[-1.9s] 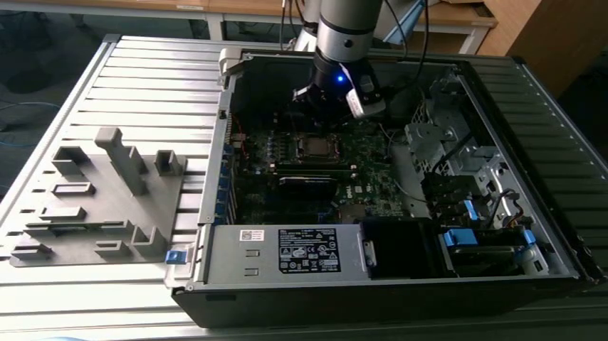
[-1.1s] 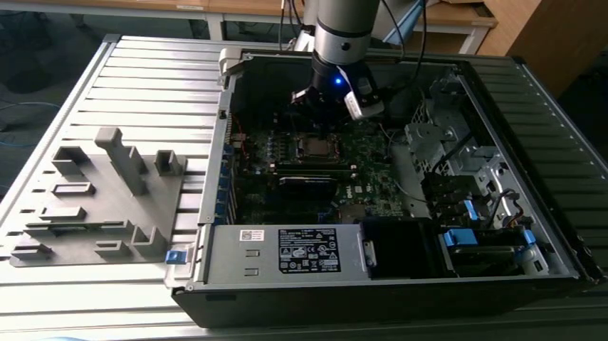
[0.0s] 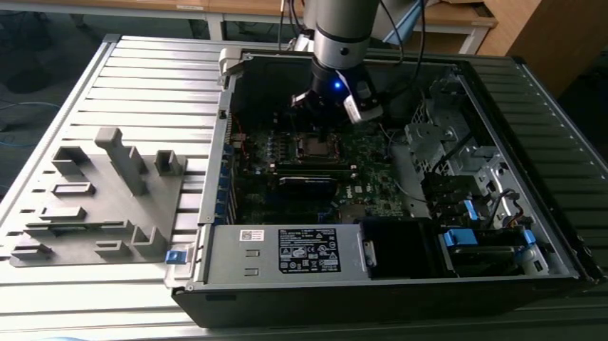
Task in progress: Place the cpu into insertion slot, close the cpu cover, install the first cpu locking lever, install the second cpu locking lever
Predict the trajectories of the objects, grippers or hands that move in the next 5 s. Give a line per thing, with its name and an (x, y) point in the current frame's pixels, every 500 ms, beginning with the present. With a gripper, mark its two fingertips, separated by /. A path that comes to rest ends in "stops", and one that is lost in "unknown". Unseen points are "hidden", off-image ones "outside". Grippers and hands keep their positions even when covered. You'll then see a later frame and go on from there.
gripper: (324, 136)/(324, 136) (322, 136)/(322, 136) (320, 137)/(320, 137) (319, 137)/(319, 137) (317, 137)/(317, 137) (314, 138)/(314, 138) (310, 138)/(310, 138) stops

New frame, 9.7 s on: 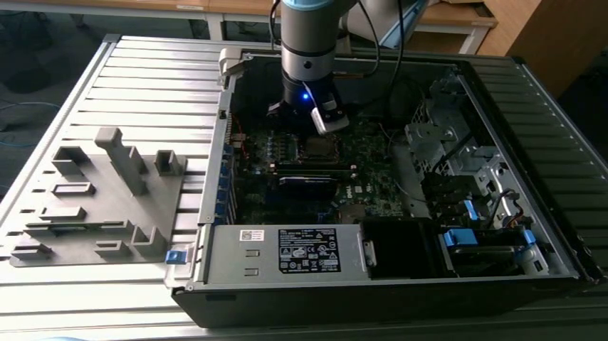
gripper: (306, 142)/(306, 142) (306, 142)/(306, 142) (306, 142)/(306, 142) (306, 142)/(306, 142) (306, 140)/(306, 140) (306, 136)/(306, 136) (307, 133)/(306, 133) (307, 133)/(307, 133) (310, 133)/(310, 133) (315, 133)/(315, 133) (320, 133)/(320, 133)

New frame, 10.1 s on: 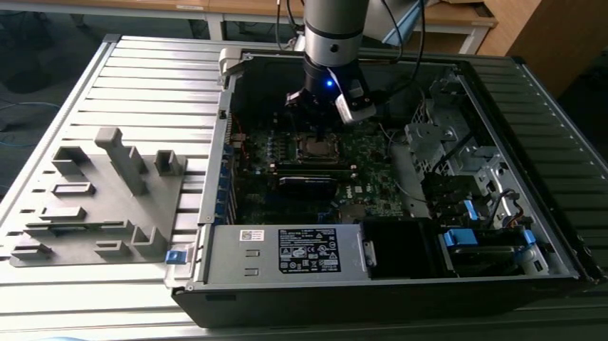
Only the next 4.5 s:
gripper: (322, 135)/(321, 135) (317, 135)/(317, 135) (316, 135)/(315, 135) (316, 134)/(316, 134) (316, 130)/(316, 130) (317, 127)/(316, 127) (317, 125)/(317, 125) stops

